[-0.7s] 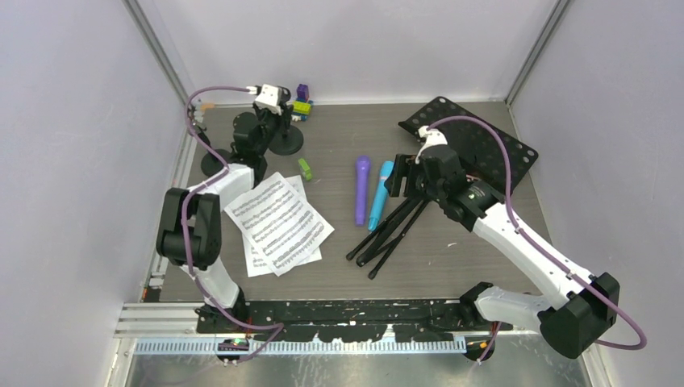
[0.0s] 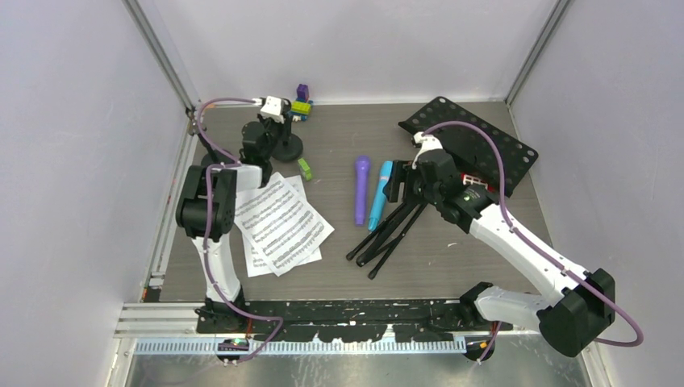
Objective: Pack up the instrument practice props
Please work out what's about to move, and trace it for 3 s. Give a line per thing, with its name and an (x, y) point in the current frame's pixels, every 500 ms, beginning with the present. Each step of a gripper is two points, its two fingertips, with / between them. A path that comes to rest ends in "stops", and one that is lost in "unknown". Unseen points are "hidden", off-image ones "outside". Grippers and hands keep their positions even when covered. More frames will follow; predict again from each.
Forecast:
robot's left gripper: (285, 112)/(291, 114) (283, 117)/(291, 119) (275, 121)/(297, 126) (263, 119)/(292, 124) (257, 153)/(289, 153) (250, 203)/(279, 202) (235, 217)/(265, 215)
robot's right gripper: (385, 191)/(409, 189) (383, 192)/(406, 191) (382, 192)/(405, 191) (383, 192)/(406, 190) (391, 194)/(422, 193) (425, 195)/(457, 196) (457, 201)/(490, 208)

